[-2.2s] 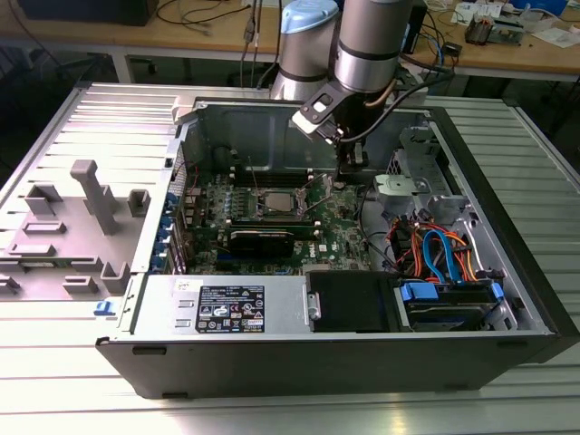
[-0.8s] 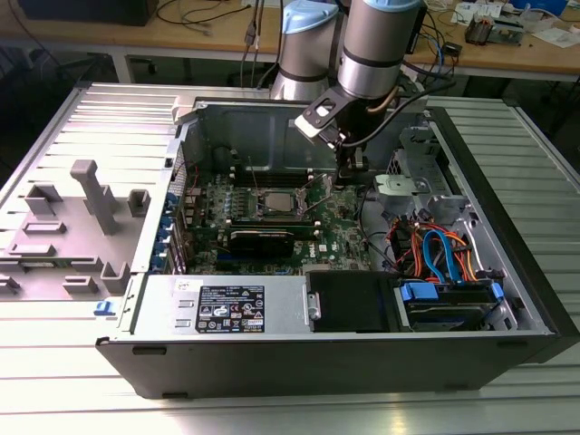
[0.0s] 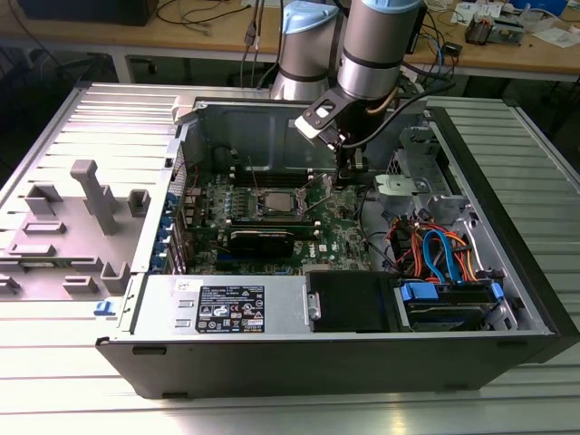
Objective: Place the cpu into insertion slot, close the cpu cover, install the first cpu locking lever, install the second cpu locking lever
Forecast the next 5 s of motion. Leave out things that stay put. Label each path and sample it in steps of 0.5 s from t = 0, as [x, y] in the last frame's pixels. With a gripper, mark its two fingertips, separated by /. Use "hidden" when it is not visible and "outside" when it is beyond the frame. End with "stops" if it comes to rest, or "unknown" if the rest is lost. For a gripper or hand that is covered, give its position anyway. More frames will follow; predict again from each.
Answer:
gripper: [340, 184]/[340, 184] [340, 184]/[340, 184] [339, 185]/[339, 185] [338, 186]/[338, 185] [336, 186]/[336, 185] [335, 186]/[335, 185] [335, 186]/[335, 185] [334, 186]/[334, 185] [329, 186]/[329, 185] stops

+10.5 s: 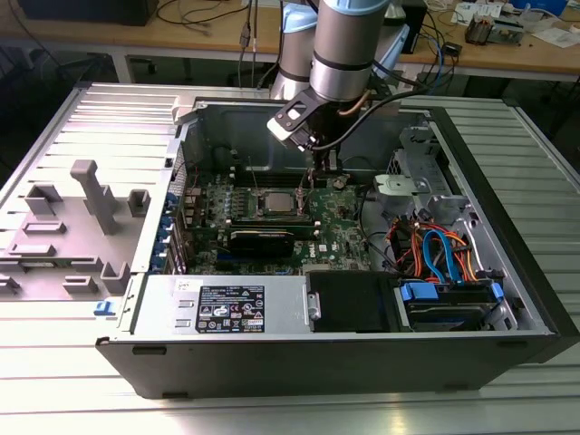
metal CPU socket cover: [305, 188] [305, 188] [304, 188] [304, 188] [303, 188] [302, 188] [297, 191] [289, 196] [281, 201] stops
gripper: [319, 185]/[319, 185] [318, 185]/[318, 185] [316, 185]/[316, 185] [315, 185]/[315, 185] [313, 185]/[313, 185] [312, 185]/[312, 185] [310, 185]/[310, 185] [309, 185]/[309, 185] stops

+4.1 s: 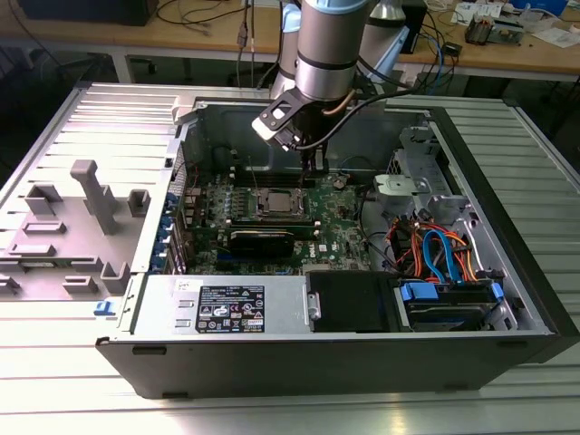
gripper: [307, 185]/[307, 185] [306, 185]/[306, 185] [305, 186]/[305, 185] [301, 186]/[301, 186] [296, 186]/[296, 186] [294, 186]/[294, 185] [293, 186]/[293, 185] [288, 186]/[288, 185] [282, 186]/[282, 186] [279, 187]/[279, 187] [276, 189]/[276, 188]

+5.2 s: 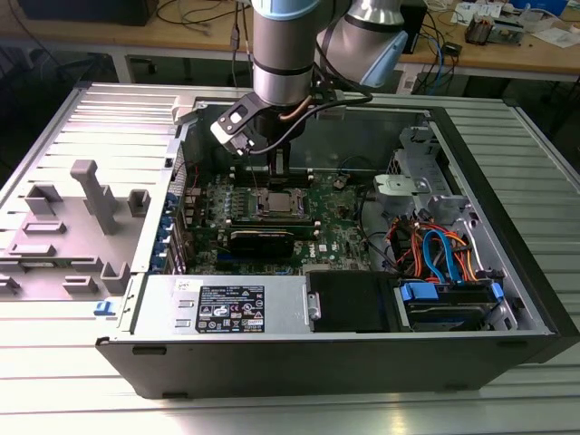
gripper: [275, 189]/[275, 188] [275, 189]/[275, 188] [275, 189]/[275, 188] [273, 189]/[273, 188] [271, 190]/[271, 189] [270, 193]/[270, 193] [268, 197]/[268, 197] stops

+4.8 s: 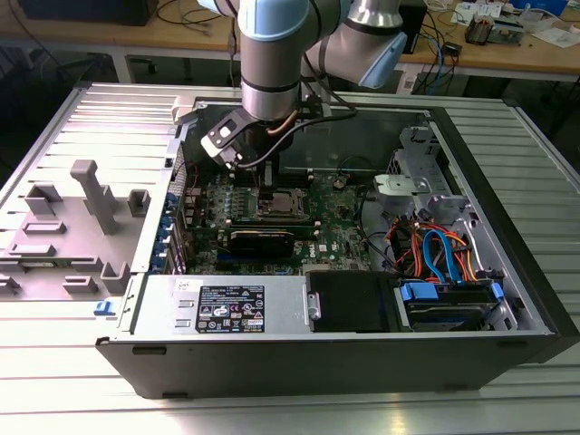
gripper: [266, 198]/[266, 198] [267, 198]/[267, 198] [272, 198]/[272, 198] [276, 198]/[276, 197] [280, 198]/[280, 198] [284, 198]/[284, 198] [286, 198]/[286, 198] [287, 198]/[287, 198] stops

